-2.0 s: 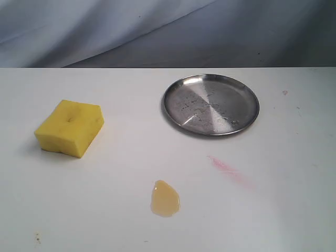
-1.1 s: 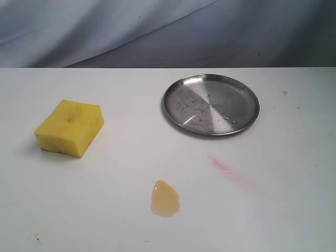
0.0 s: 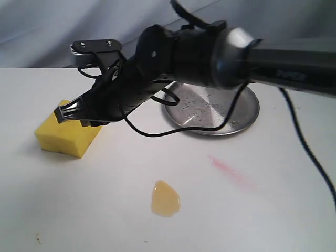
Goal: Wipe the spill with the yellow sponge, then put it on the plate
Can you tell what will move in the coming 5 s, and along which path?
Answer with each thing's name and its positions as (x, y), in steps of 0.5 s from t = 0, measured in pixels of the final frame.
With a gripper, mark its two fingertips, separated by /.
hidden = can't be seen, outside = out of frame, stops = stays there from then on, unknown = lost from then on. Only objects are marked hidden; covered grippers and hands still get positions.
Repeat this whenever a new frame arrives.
yellow sponge: (69, 128) (69, 128) (72, 128) (91, 129) (122, 151) (154, 188) (153, 191) (165, 184) (178, 183) (164, 185) (149, 190)
robot's right gripper: (78, 116)/(89, 113) (52, 114)/(85, 115) (62, 122)/(87, 124) (90, 107)/(93, 106) (156, 146)/(159, 145) (171, 201)/(174, 200) (150, 184)/(152, 183) (160, 184)/(162, 182) (242, 178)/(244, 176) (184, 183)/(185, 181) (130, 185)/(131, 183)

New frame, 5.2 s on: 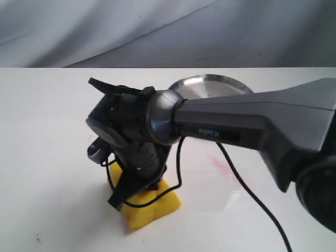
yellow sponge: (143, 193) (246, 188) (204, 188) (147, 150) (179, 92) (199, 77) (214, 80) (218, 98) stops
robot's right gripper: (152, 186)/(153, 184) (252, 182)/(254, 181) (195, 199)/(197, 198) (139, 136)/(141, 135) (199, 77)/(201, 76) (221, 61)/(223, 61) (210, 71)/(221, 72) (213, 70)/(233, 71) (259, 77)/(259, 77) (308, 86)/(308, 86) outside

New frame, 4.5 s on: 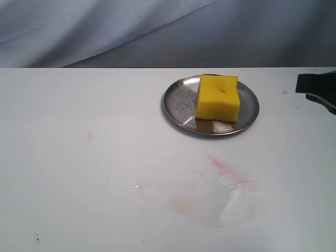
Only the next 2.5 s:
robot's right gripper: (308, 86)/(308, 86) outside outside outside outside outside

